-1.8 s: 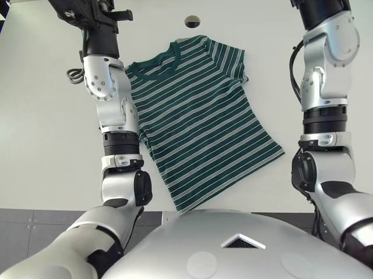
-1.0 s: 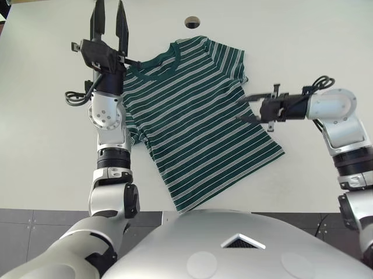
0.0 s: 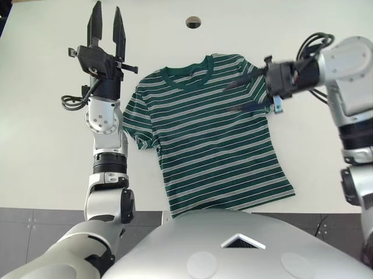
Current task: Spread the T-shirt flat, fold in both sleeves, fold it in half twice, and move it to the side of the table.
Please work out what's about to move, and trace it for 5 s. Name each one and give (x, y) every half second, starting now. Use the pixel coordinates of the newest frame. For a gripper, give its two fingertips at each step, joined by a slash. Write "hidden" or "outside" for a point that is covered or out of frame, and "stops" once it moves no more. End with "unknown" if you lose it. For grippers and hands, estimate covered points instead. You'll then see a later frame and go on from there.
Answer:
green striped T-shirt: (207, 132) (207, 132) (218, 128) (228, 124) (233, 123) stops
left gripper: (99, 1)/(117, 6) (92, 2)/(111, 8) (114, 42)/(130, 46) (136, 83)/(149, 85) (147, 93)/(156, 93) (152, 88)/(157, 87) (152, 86)/(155, 85) (151, 71)/(153, 70) (170, 59)/(173, 58) (194, 50)/(197, 48) (201, 30)/(206, 26)
right gripper: (223, 90)/(227, 109) (225, 80)/(227, 84) (217, 77)/(218, 87) (208, 74)/(209, 90) (206, 71)/(207, 90) (209, 67)/(208, 86) (211, 63)/(209, 81) (214, 52)/(212, 70) (226, 33)/(221, 51) (249, 33)/(242, 48) (282, 57)/(273, 67)

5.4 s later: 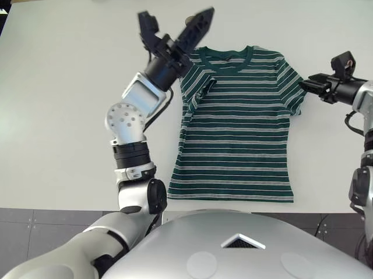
left gripper: (207, 13)/(213, 8) outside outside outside outside outside (115, 0)/(121, 0) (119, 1)/(128, 0) (127, 32)/(140, 36) (149, 141)/(152, 158) (172, 179)/(167, 196)
right gripper: (308, 77)/(298, 83) (307, 82)/(299, 87) (301, 83)/(298, 84) (300, 79)/(297, 81) (298, 76)/(296, 78) (274, 80)/(272, 82) (259, 77)/(257, 80) (258, 68)/(254, 73) (270, 87)/(266, 97) (297, 164)/(301, 179) (294, 182)/(302, 199)

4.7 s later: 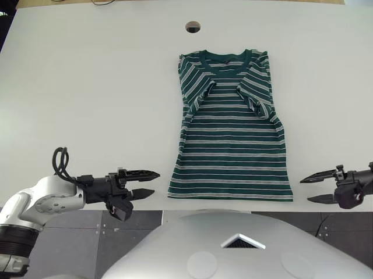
green striped T-shirt: (230, 127) (230, 127) (230, 127) (230, 127) (227, 130) (215, 136) (217, 111) (216, 109) (215, 107) (192, 109) (170, 129)
left gripper: (160, 175)/(155, 191) (180, 183)/(174, 199) (182, 184)/(177, 198) (181, 187)/(179, 191) (180, 186)/(178, 190) (163, 185)/(162, 191) (167, 72)/(166, 77) (176, 89)/(174, 94) (185, 105)/(183, 111) (174, 89)/(170, 95) (173, 84)/(169, 88)
right gripper: (300, 182)/(307, 199) (291, 183)/(299, 199) (272, 187)/(279, 200) (271, 195)/(274, 198) (270, 187)/(271, 191) (271, 160)/(272, 165) (255, 83)/(254, 89) (251, 81)/(250, 89) (247, 78)/(245, 89) (220, 113)/(224, 123) (172, 146)/(178, 157)

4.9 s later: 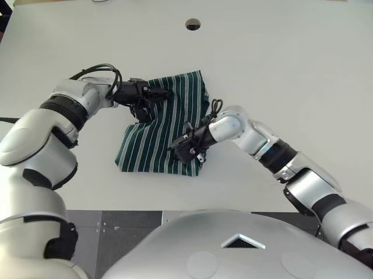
green striped T-shirt: (167, 126) (182, 143) (182, 143) (182, 143) (182, 143) (189, 150) (190, 141) (186, 133) (185, 124) (185, 124) (248, 117)
left gripper: (173, 93)/(168, 96) (174, 47)/(172, 53) (158, 123)/(154, 133) (152, 169)/(147, 182) (159, 174)/(155, 181) (168, 181)/(165, 183) (154, 152)/(153, 156) (148, 118)/(147, 129) (140, 101)/(143, 103) (123, 100)/(126, 102) (103, 86)/(107, 86)
right gripper: (168, 147)/(174, 157) (186, 141)/(192, 156) (216, 150)/(222, 167) (227, 156)/(232, 174) (214, 162)/(218, 170) (222, 175)/(225, 178) (224, 143)/(225, 148) (216, 101)/(217, 112) (237, 56)/(228, 62) (210, 91)/(205, 102) (254, 101)/(252, 114)

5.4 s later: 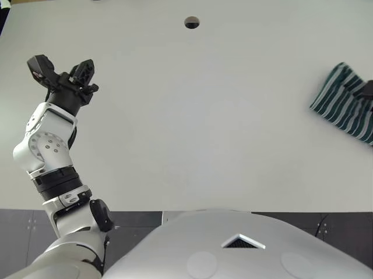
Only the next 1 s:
green striped T-shirt: (356, 107) (362, 107) (363, 108)

